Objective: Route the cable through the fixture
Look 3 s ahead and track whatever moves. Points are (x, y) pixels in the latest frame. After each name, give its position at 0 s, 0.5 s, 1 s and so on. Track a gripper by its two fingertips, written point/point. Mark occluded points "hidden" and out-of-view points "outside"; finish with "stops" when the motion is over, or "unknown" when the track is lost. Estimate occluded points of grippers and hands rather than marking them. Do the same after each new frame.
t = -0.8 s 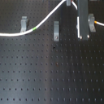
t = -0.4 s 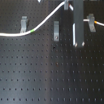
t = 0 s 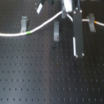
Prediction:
white cable with colored bands: (55, 17) (55, 13) (54, 13) (52, 15) (52, 18) (52, 19) (51, 20)
robot gripper: (64, 18)/(64, 15) (59, 17)/(59, 14) (55, 18)/(55, 15) (52, 21)/(52, 18) (51, 23)/(51, 20) (50, 25)/(50, 21) (49, 26)/(50, 22)

